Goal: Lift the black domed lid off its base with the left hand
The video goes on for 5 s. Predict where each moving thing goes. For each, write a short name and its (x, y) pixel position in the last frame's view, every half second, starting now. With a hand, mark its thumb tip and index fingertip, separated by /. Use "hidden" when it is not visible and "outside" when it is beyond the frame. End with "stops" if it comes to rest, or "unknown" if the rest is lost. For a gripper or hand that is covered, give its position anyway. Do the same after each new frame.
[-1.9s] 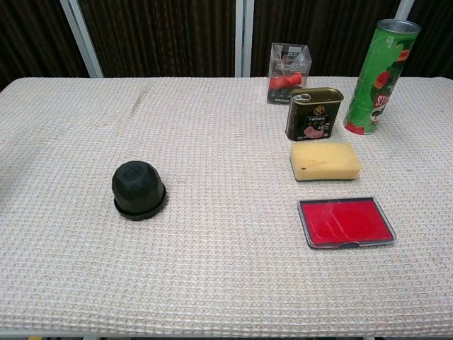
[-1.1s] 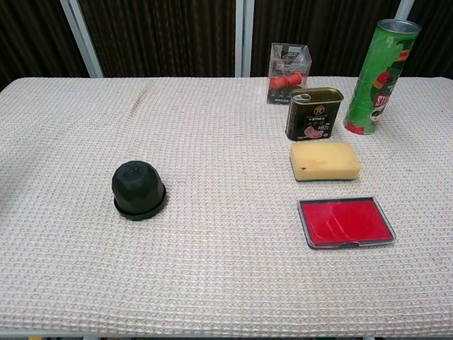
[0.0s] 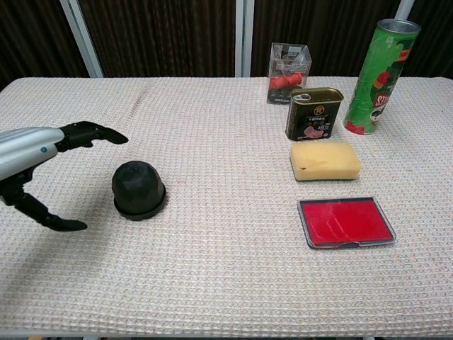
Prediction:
black domed lid: (138, 187) (138, 187) (138, 187) (138, 187) (138, 187) (138, 187) (138, 185) (136, 177) (128, 148) (116, 68) (114, 99)
black round base: (140, 200) (140, 200) (140, 200) (140, 200) (140, 200) (140, 200) (141, 198) (140, 189) (133, 160) (122, 83) (119, 114)
left robot hand: (85, 226)/(127, 140) (126, 232)/(165, 156) (132, 223)/(168, 152) (134, 223)/(169, 154) (135, 224)/(168, 155) (137, 223)/(168, 155) (138, 220)/(166, 157) (135, 212)/(159, 166) (129, 185)/(154, 138) (120, 110)/(145, 61) (116, 137)/(140, 93)

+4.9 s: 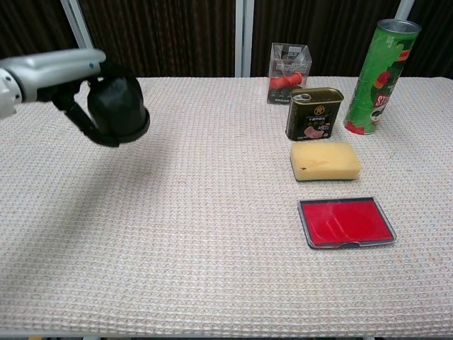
black domed lid: (116, 107) (104, 69) (186, 134) (195, 133) (168, 116) (135, 99) (166, 120) (164, 132) (128, 98) (176, 106) (147, 109)
black round base: (121, 122) (110, 83) (190, 149) (199, 149) (172, 132) (139, 113) (169, 134) (168, 146) (133, 111) (180, 121) (151, 122)
left robot hand: (118, 144)/(142, 101) (110, 108)/(132, 62) (181, 172)/(211, 126) (190, 175)/(224, 123) (164, 157)/(195, 107) (134, 135)/(159, 91) (162, 159)/(191, 111) (159, 172)/(192, 123) (127, 133)/(152, 90) (176, 146)/(201, 97) (148, 143)/(168, 99)

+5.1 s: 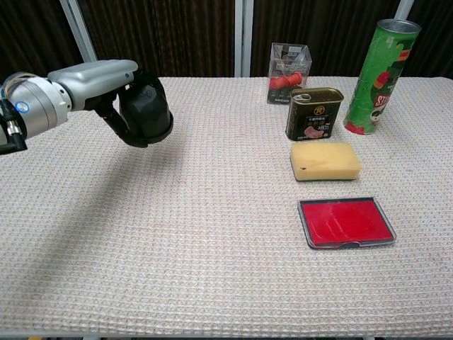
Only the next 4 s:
black domed lid: (144, 111) (135, 137) (134, 151) (135, 151) (134, 145) (124, 127) (93, 127) stops
black round base: (149, 125) (138, 147) (139, 162) stops
left robot hand: (146, 145)/(166, 101) (134, 167)/(154, 125) (130, 173)/(164, 121) (130, 172)/(160, 117) (130, 165)/(157, 116) (117, 145)/(145, 95) (84, 135)/(108, 85) (84, 119)/(112, 59) (26, 113)/(42, 37)

